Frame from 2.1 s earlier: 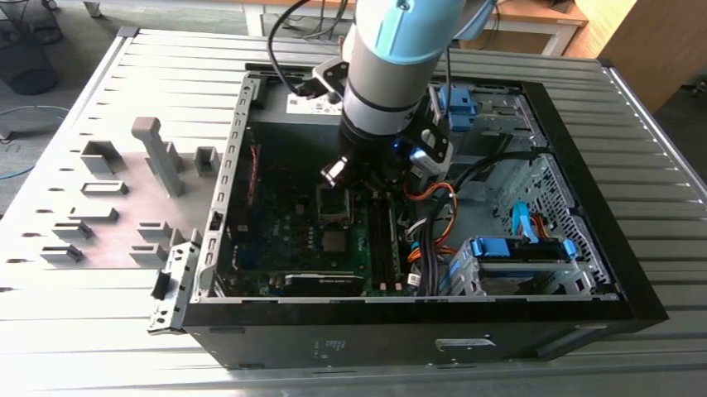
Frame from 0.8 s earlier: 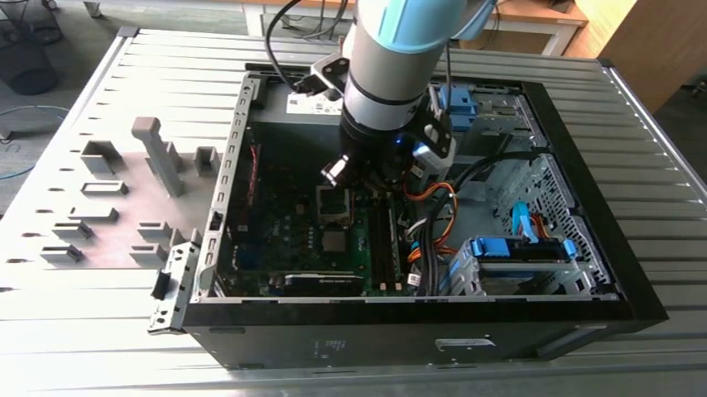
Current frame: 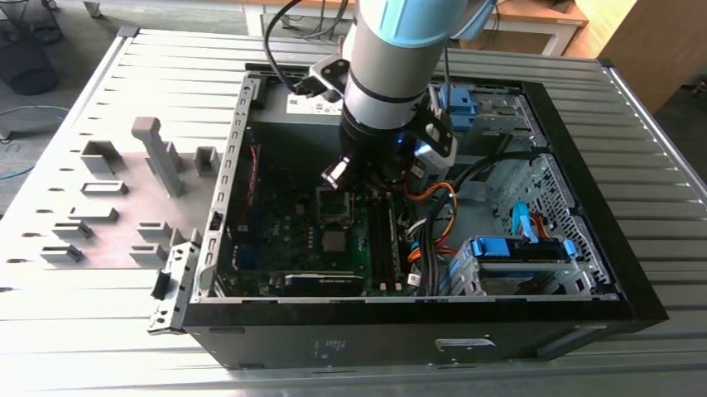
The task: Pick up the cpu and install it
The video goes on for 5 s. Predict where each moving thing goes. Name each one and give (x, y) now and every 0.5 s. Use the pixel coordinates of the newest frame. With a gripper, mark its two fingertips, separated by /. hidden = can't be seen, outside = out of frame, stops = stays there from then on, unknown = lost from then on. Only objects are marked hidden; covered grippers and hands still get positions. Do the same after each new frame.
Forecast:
metal CPU socket load plate: (334, 206) (334, 207) (334, 208) (334, 209) (334, 210) (334, 211) (334, 212) (334, 214) (334, 215) (334, 218) (334, 224)
gripper: (357, 190)/(357, 190) (357, 191)/(357, 192) (357, 192)/(357, 192) (357, 194)/(357, 194) (357, 196)/(357, 196) (357, 198)/(357, 198) (357, 200)/(357, 200) (358, 203)/(357, 203) (358, 205)/(357, 206) stops

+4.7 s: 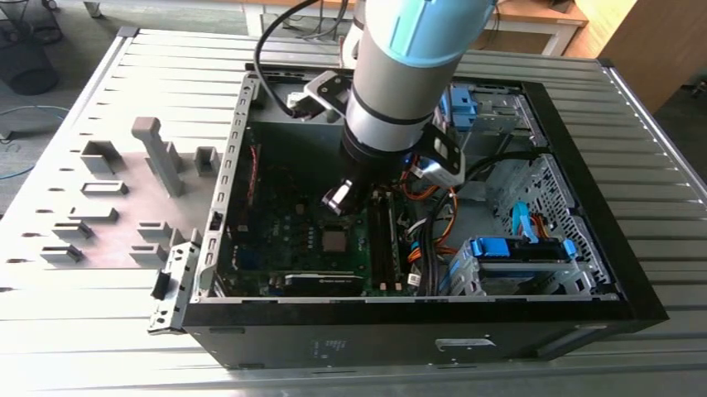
metal CPU socket load plate: (334, 218) (334, 228) (334, 238) stops

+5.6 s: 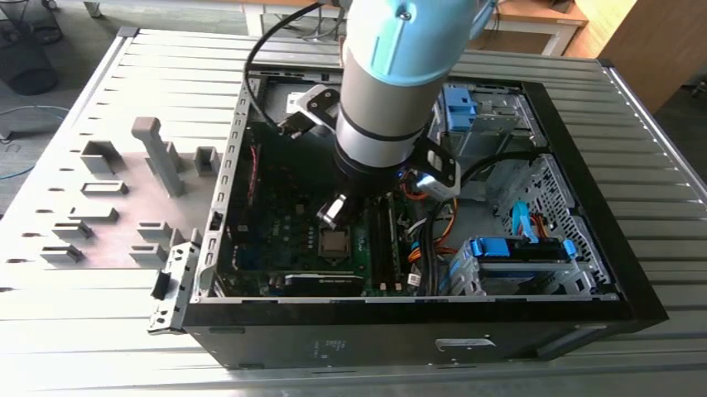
gripper: (355, 220)/(355, 221) (350, 225)/(350, 225) (350, 225)/(349, 226) (349, 225)/(349, 226) (350, 225)/(350, 226) (355, 225)/(355, 225) (364, 225)/(364, 225) (367, 225)/(367, 225) (368, 222)/(368, 222) (369, 216)/(369, 217) (370, 212)/(370, 213)

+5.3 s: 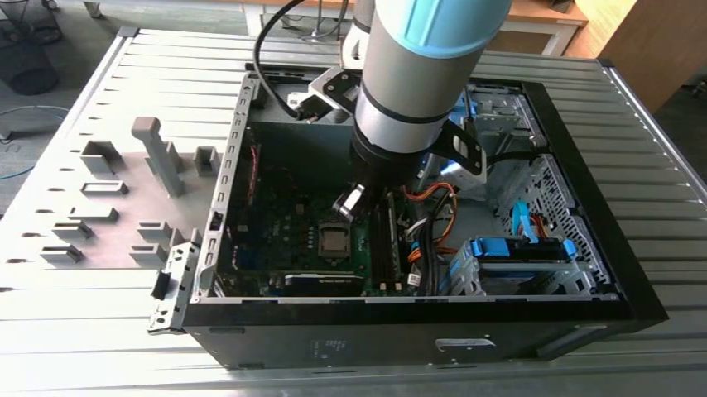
gripper: (370, 212)/(370, 212) (369, 208)/(369, 208) (369, 203)/(369, 203) (369, 198)/(369, 199) (369, 194)/(369, 194) (370, 191)/(370, 191) stops

